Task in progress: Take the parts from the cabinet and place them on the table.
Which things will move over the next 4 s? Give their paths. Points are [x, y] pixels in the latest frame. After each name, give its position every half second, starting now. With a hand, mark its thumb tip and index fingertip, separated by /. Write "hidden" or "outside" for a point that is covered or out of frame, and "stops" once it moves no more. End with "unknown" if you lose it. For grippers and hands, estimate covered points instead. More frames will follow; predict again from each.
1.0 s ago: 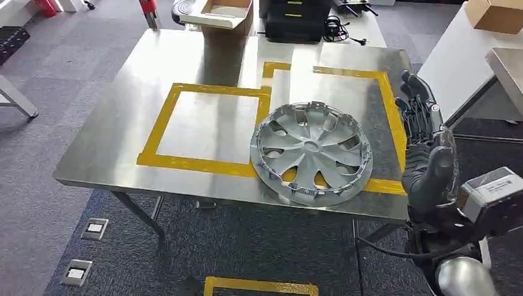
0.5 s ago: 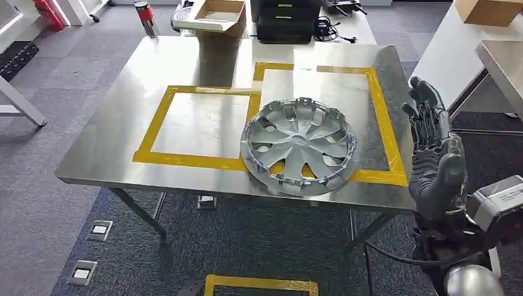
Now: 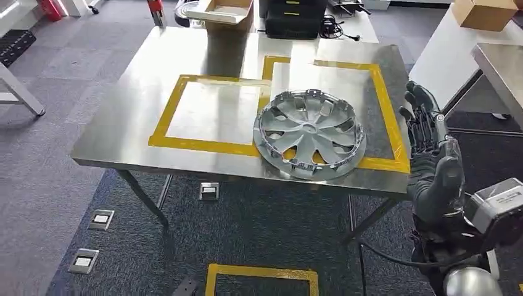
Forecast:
right robot hand: [450, 163]/[410, 85] [454, 165]/[415, 89] [458, 168]/[420, 93] [460, 168]/[422, 95] [459, 166]/[421, 94] [459, 166]/[419, 95] [430, 159]/[412, 107] [386, 179]/[410, 157] [376, 217]/[411, 199]

